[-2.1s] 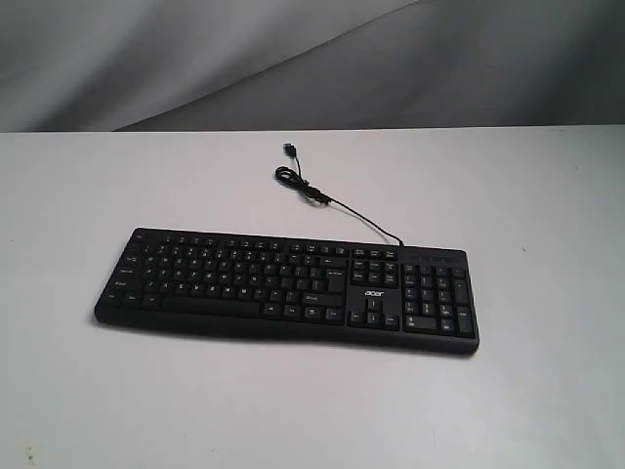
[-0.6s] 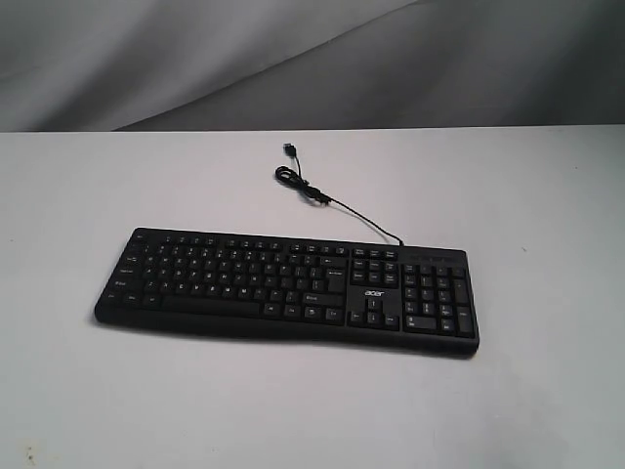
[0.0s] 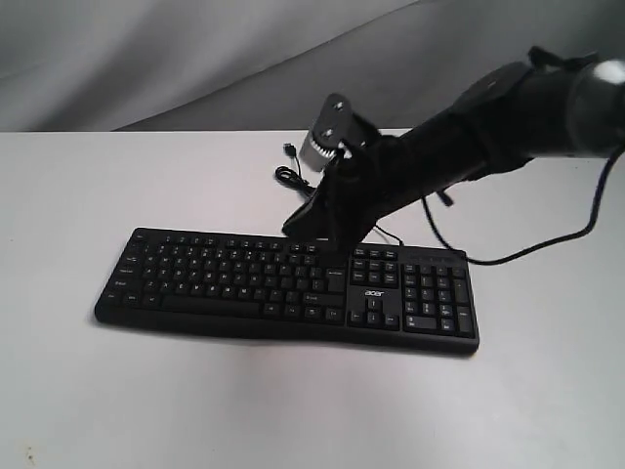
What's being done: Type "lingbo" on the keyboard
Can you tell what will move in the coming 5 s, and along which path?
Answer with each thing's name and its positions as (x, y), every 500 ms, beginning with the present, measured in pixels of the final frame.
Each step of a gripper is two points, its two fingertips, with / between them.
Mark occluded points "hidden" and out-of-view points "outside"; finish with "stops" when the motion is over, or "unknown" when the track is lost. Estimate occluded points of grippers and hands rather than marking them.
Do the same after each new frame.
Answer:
robot's right gripper: (291, 229)/(291, 229) (263, 271)/(263, 271) (258, 267)/(258, 267) (261, 277)/(261, 277) (263, 283)/(263, 283) (251, 256)/(251, 256) (243, 262)/(243, 262) (245, 264)/(245, 264) (248, 266)/(248, 266) (232, 270)/(232, 270) (215, 283)/(215, 283)

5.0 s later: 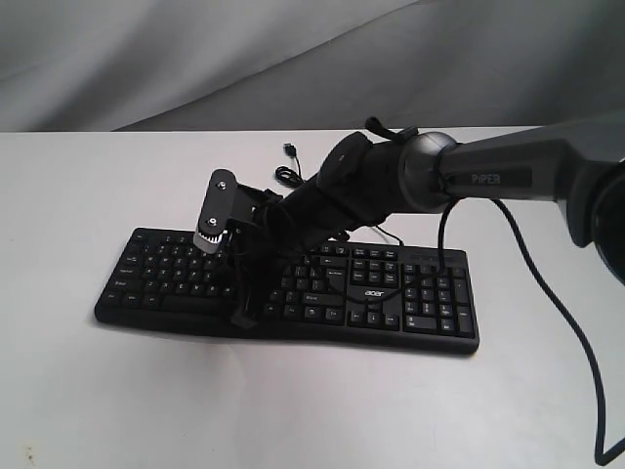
robot's right gripper: (215, 283)/(215, 283) (219, 286)/(219, 286) (221, 291)/(221, 291) (194, 259)/(194, 259) (198, 274)/(198, 274) (200, 276)/(200, 276) (198, 277)/(198, 277) (197, 280)/(197, 280) (201, 277)/(201, 277) (204, 280)/(204, 280) (205, 245)/(205, 245)

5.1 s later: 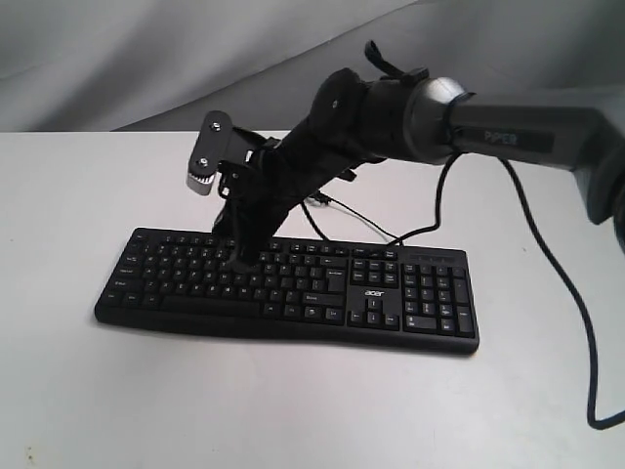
robot's right gripper: (222, 232)/(222, 232) (269, 240)/(269, 240) (270, 254)/(270, 254) (266, 263)/(266, 263) (262, 262)/(262, 262) (262, 267)/(262, 267) (262, 266)/(262, 266) (254, 125)/(254, 125) outside outside outside

